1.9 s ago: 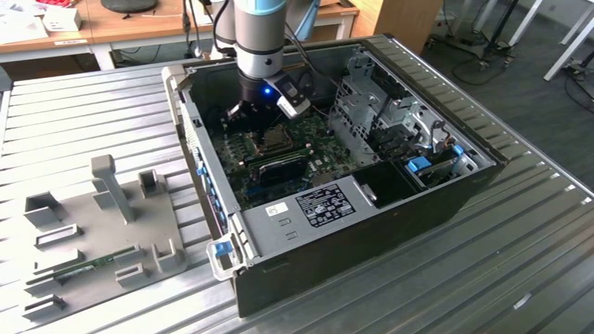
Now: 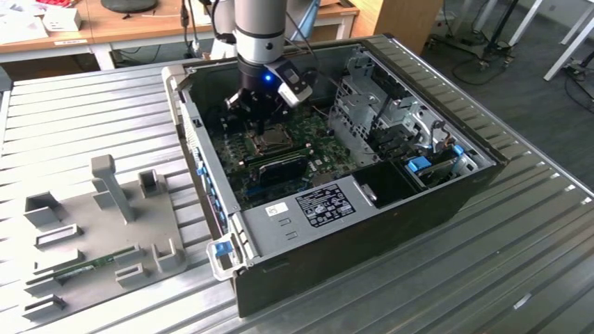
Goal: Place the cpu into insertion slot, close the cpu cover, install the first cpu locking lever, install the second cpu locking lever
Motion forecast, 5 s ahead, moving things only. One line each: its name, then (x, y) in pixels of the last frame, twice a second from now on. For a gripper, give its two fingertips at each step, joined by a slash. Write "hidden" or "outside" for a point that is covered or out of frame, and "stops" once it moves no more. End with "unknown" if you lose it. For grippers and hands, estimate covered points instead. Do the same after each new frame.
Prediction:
gripper: (261, 131)/(260, 131) (261, 131)/(260, 131) (262, 130)/(262, 130) (265, 129)/(265, 129) (270, 128)/(270, 128) (272, 127)/(272, 127) stops

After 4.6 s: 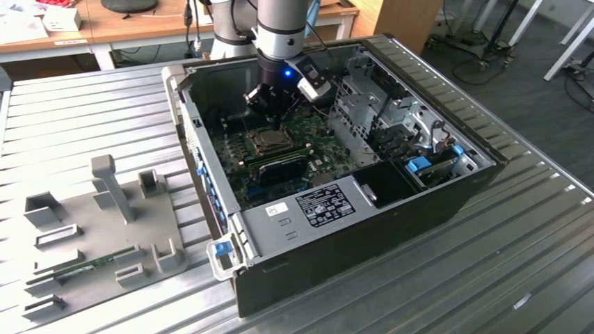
gripper: (276, 126)/(276, 126) (276, 126)/(276, 126) (276, 124)/(276, 125) (276, 123)/(276, 123) (276, 123)/(276, 123) (275, 123)/(275, 123) (269, 125)/(269, 125) (264, 126)/(263, 126) (259, 128)/(258, 128) (254, 129)/(254, 129) (251, 130)/(251, 130)

